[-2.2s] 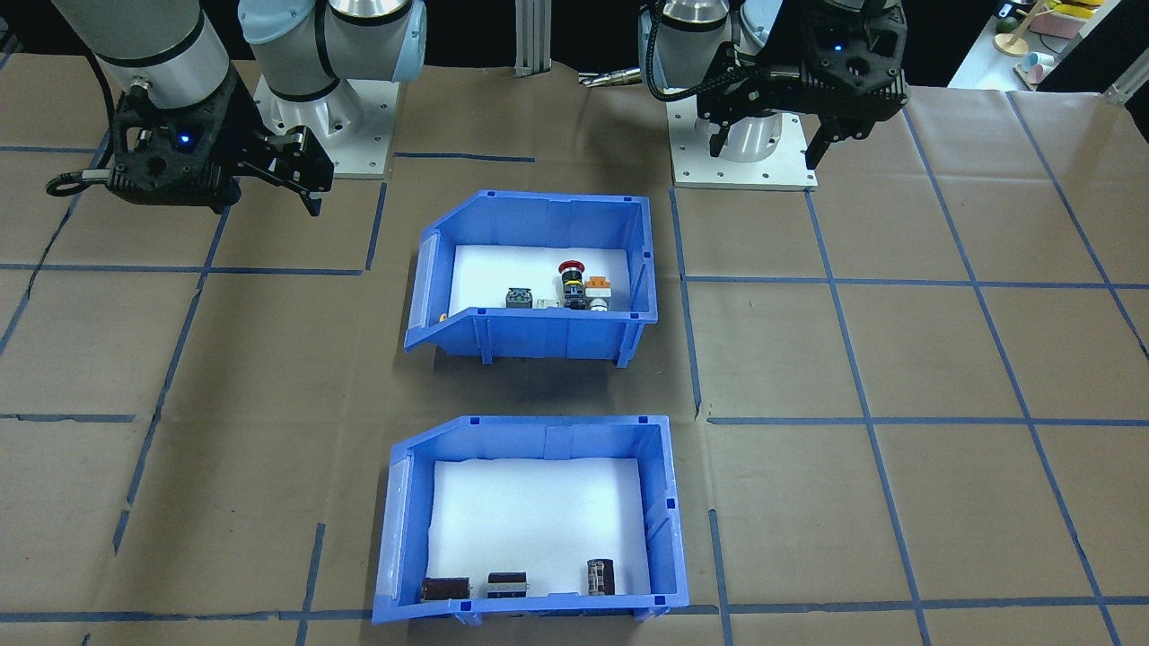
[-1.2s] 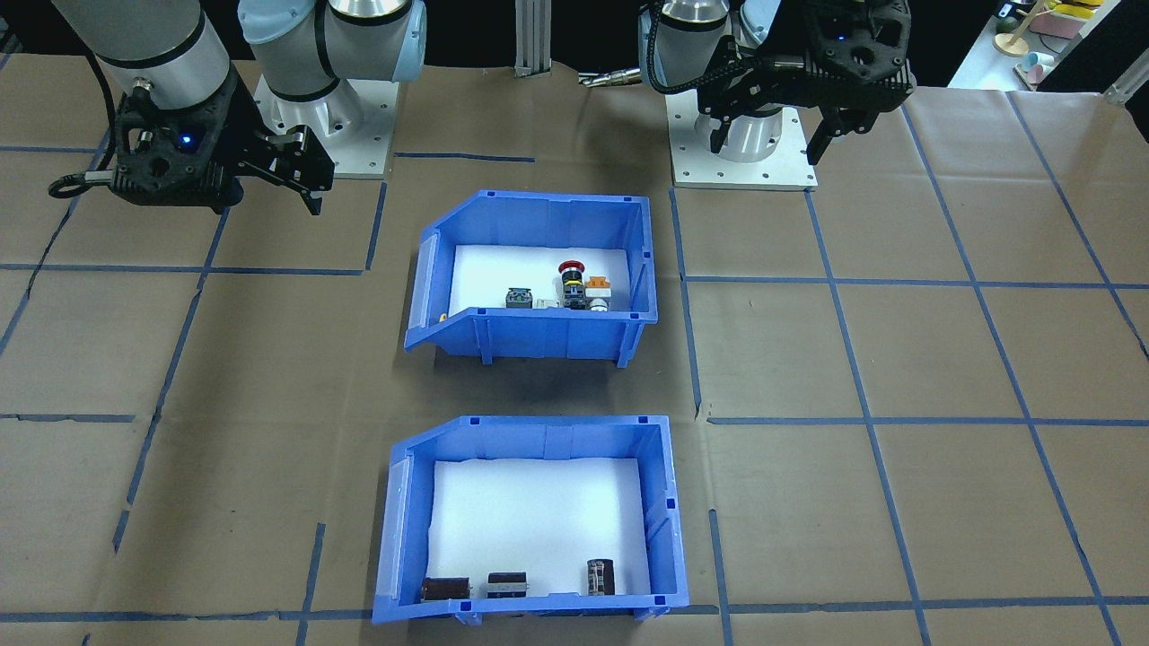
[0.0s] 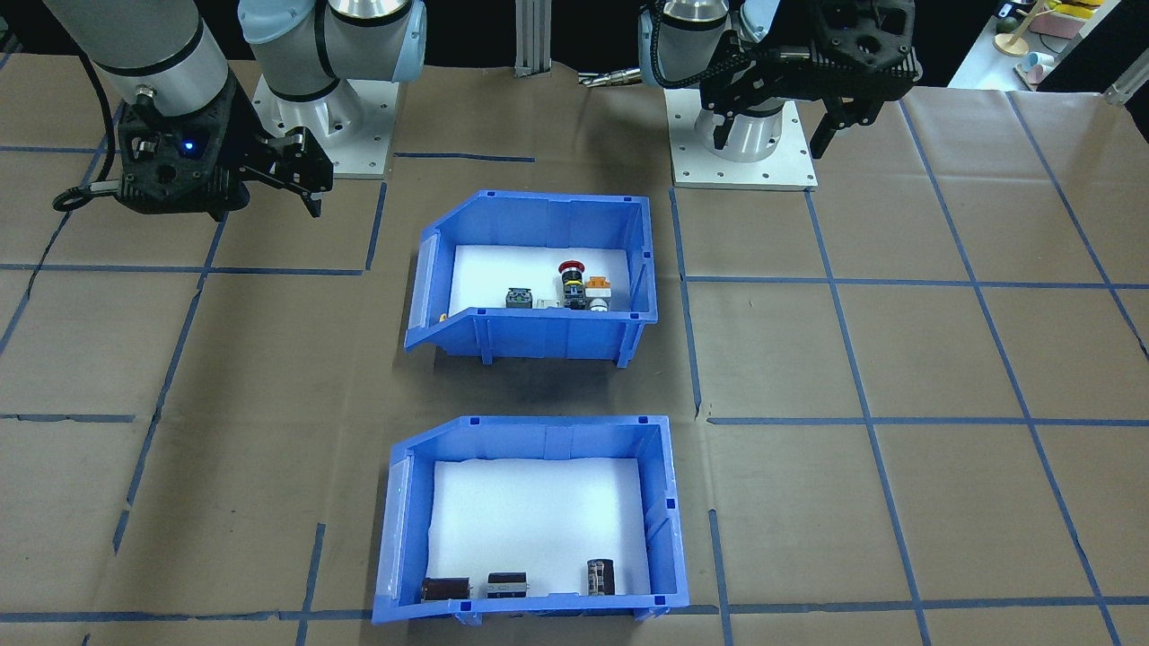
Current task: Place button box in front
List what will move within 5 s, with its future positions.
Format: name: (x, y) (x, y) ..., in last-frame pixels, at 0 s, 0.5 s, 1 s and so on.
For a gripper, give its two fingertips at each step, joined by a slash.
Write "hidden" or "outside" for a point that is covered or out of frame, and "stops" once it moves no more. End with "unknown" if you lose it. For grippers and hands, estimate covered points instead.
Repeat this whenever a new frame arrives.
blue bin of black capacitors: (531, 519) (531, 519) (531, 519) (531, 519) (531, 519) (531, 519) (531, 519) (521, 520) (492, 524) (463, 529) (324, 520)
left gripper: (221, 221)/(316, 217) (217, 274)/(308, 243) (221, 326)/(305, 271) (336, 380)/(393, 328) (450, 434)/(480, 384) (562, 486)/(566, 440) (563, 483)/(566, 435) (557, 480)/(559, 437) (537, 478)/(540, 448) (518, 476)/(521, 460) (354, 459)/(361, 447)
right gripper: (718, 147)/(817, 156) (698, 124)/(789, 114) (677, 104)/(760, 77) (658, 127)/(717, 99) (638, 151)/(673, 122) (619, 174)/(630, 144) (597, 193)/(605, 163) (580, 207)/(585, 180) (570, 212)/(573, 193) (560, 218)/(562, 205) (558, 224)/(559, 212)

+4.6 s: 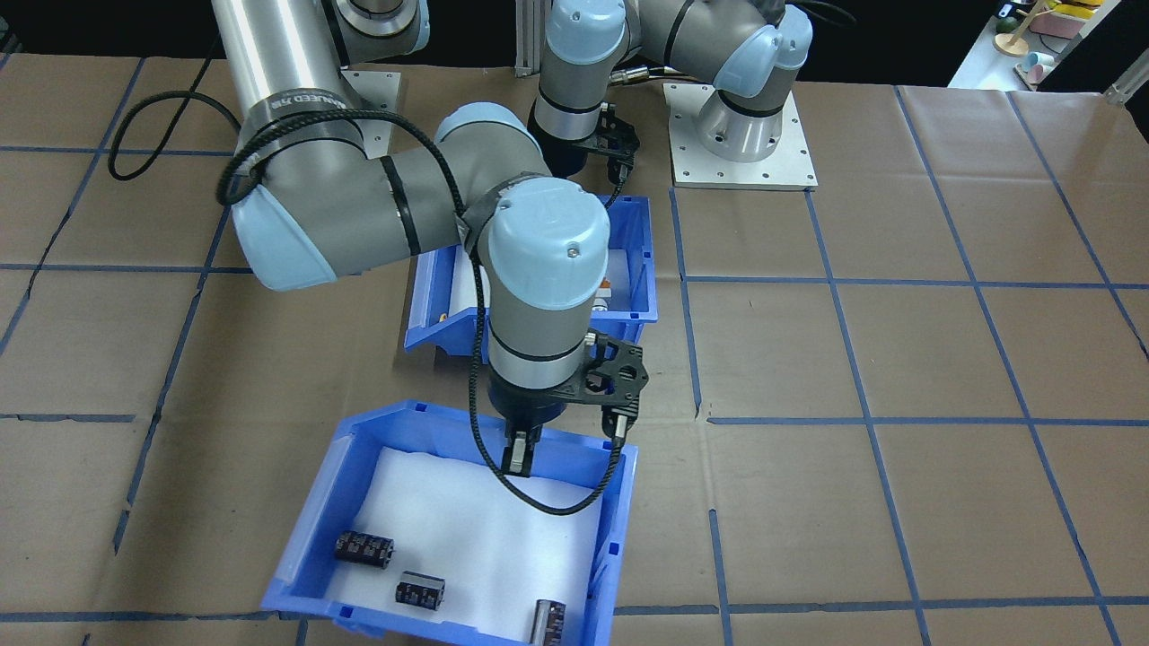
blue bin of push buttons: (535, 278) (553, 285) (568, 296) (551, 376) (534, 456) (517, 535) (504, 525) (492, 516) (483, 510) stops
blue bin of black capacitors: (460, 529) (305, 518) (159, 505) (147, 462) (134, 419) (122, 377) (128, 368) (134, 358) (151, 344) (200, 312) (250, 281)
left gripper: (515, 476)/(519, 461) (332, 457)/(339, 444) (159, 437)/(169, 426) (139, 393)/(149, 382) (120, 349)/(128, 339) (101, 307)/(108, 296) (112, 300)/(119, 289) (123, 292)/(130, 282) (147, 279)/(154, 269) (210, 249)/(215, 240) (272, 220)/(276, 210)
right gripper: (558, 219)/(560, 206) (557, 225)/(559, 213) (556, 235)/(558, 224) (544, 316)/(546, 304) (532, 397)/(535, 385) (521, 475)/(524, 462) (521, 462)/(528, 441) (522, 448)/(531, 420) (551, 412)/(569, 380) (659, 312)/(708, 289) (768, 212)/(847, 198)

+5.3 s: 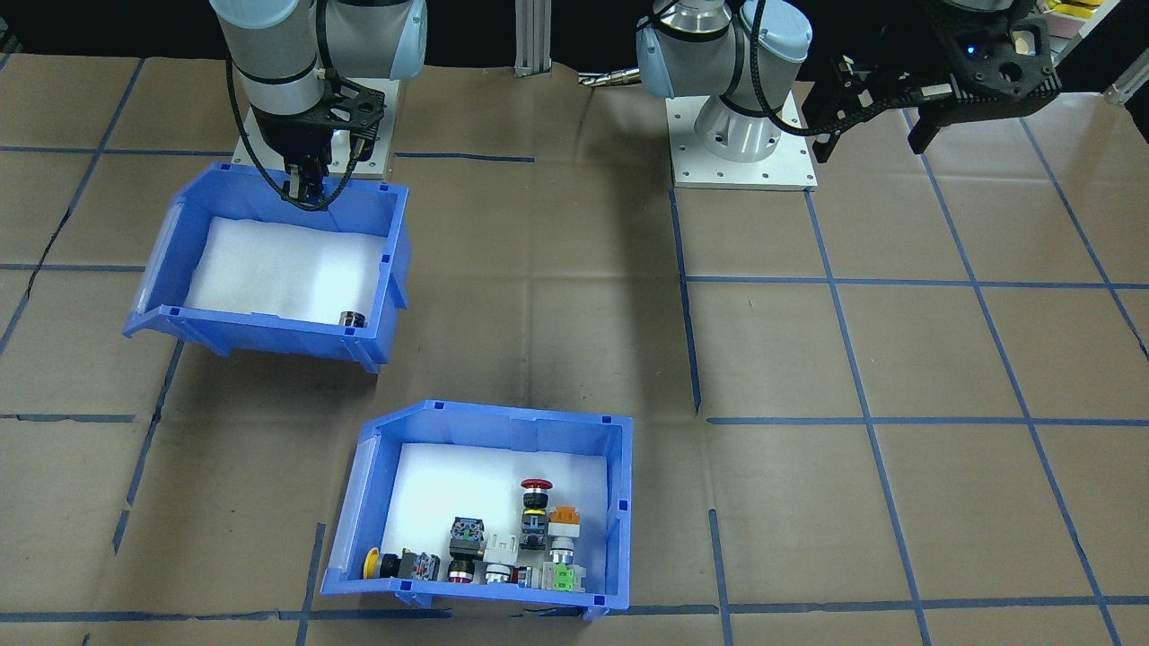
blue bin of black capacitors: (275, 266) (340, 263) (405, 261) (451, 259) (470, 258) stops
left gripper: (303, 205)/(307, 196) (370, 205)/(372, 196) (436, 206)/(437, 197) (480, 206)/(480, 197) (495, 208)/(495, 197) (500, 217)/(500, 200) (484, 200)/(485, 178) (422, 193)/(441, 165) (291, 217)/(357, 183) (212, 221)/(306, 193) (204, 202)/(299, 193)
right gripper: (822, 161)/(917, 153) (800, 146)/(891, 142) (778, 130)/(864, 131) (765, 124)/(849, 127) (763, 125)/(847, 128) (761, 123)/(846, 126) (761, 121)/(846, 125) (762, 119)/(846, 122) stops

